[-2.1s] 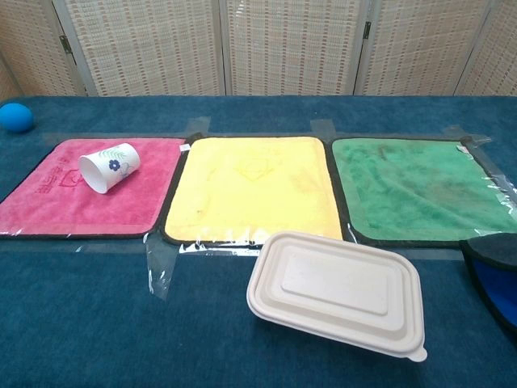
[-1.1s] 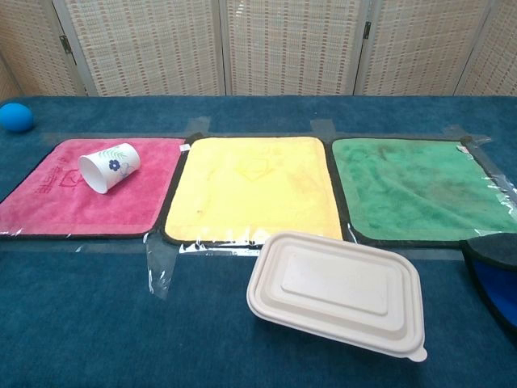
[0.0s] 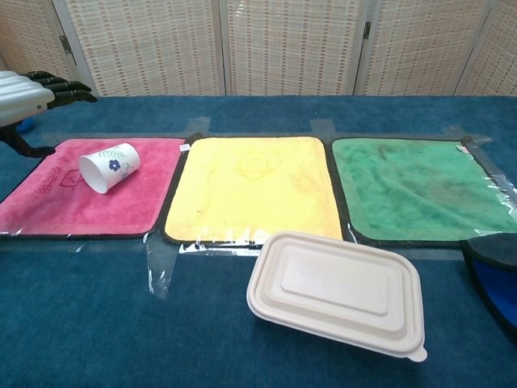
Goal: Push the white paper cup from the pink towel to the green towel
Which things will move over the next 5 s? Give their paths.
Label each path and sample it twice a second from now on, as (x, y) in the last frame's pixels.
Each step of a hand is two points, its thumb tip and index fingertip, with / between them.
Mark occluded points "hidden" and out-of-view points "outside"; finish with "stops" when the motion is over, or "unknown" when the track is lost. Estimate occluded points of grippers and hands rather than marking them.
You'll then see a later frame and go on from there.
white paper cup: (110, 167) (110, 167) (110, 167) (124, 171) (173, 177) (187, 179) (185, 181) (227, 183) (250, 180) (259, 178) (260, 179)
left robot hand: (54, 150)/(96, 100) (63, 154)/(109, 112) (71, 161)/(117, 122) (105, 162)/(153, 124) (162, 152)/(213, 105) (173, 158)/(224, 110) (167, 174)/(216, 132) (212, 165)/(264, 119) (227, 142)/(277, 88) (203, 167)/(252, 120) (228, 174)/(276, 131)

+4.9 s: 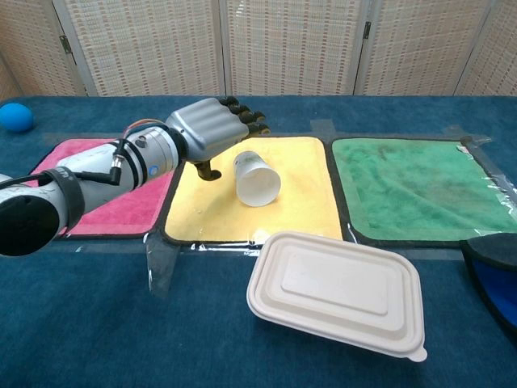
white paper cup: (256, 179) (275, 182) (291, 181) (288, 183) (288, 183) (288, 183) (288, 183) (288, 183) (313, 182) (340, 171) (339, 173)
left robot hand: (221, 175)/(269, 131) (255, 173)/(305, 131) (275, 153)/(323, 99) (194, 119)/(232, 59) (109, 109)/(143, 45) (68, 114)/(103, 45) (51, 126)/(87, 60) (48, 137)/(84, 74) (55, 138)/(92, 74) (61, 137)/(97, 74) (53, 140)/(88, 76)
right robot hand: outside outside outside outside (464, 159)/(380, 102) (315, 158)/(263, 140) (284, 184)/(249, 179) (275, 192)/(258, 199) (310, 181)/(297, 192) (376, 149)/(359, 161) (336, 149)/(321, 159)

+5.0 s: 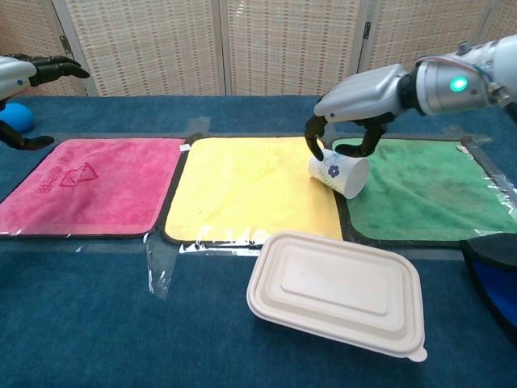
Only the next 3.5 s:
white paper cup: (339, 173) (339, 173) (375, 178) (418, 182) (445, 178) (455, 175) (450, 179) (450, 179)
left robot hand: (53, 140)/(88, 76) (47, 141)/(82, 78) (50, 141)/(85, 77) (54, 141)/(89, 77) (54, 137)/(88, 72) (34, 127)/(65, 59) (10, 122)/(38, 52) outside
right robot hand: (336, 149)/(321, 159) (318, 168)/(309, 178) (360, 166)/(350, 176) (422, 155)/(409, 166) (475, 135)/(459, 146) (503, 120)/(485, 130) outside outside

